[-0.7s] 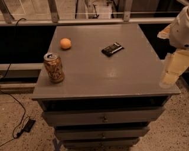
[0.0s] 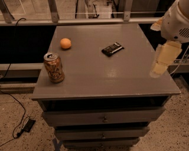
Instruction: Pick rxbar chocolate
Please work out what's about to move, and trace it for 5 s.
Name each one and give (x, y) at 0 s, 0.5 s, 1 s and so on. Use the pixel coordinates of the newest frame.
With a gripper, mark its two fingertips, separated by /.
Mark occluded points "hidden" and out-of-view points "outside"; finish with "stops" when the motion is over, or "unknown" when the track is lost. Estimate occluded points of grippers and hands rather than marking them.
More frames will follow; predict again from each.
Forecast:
black rxbar chocolate bar: (113, 49) (113, 49) (113, 49) (113, 49) (113, 49) (113, 49) (113, 49) (113, 49) (112, 49) (110, 49) (107, 49)
robot gripper: (154, 75)/(152, 27) (140, 65)/(145, 21) (127, 55)/(138, 15) (125, 54)/(138, 17) (121, 52)/(139, 23) (113, 54)/(132, 32) (106, 56)/(126, 38) (104, 58)/(123, 41) (102, 58)/(120, 43) (102, 55)/(116, 43) (102, 52)/(112, 43)

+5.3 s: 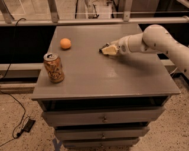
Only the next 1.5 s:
black rxbar chocolate bar: (107, 49) (107, 49) (107, 49) (111, 36)
robot gripper: (103, 51)/(111, 44) (103, 51)/(111, 44) (103, 51)/(111, 44) (107, 40)/(115, 31)

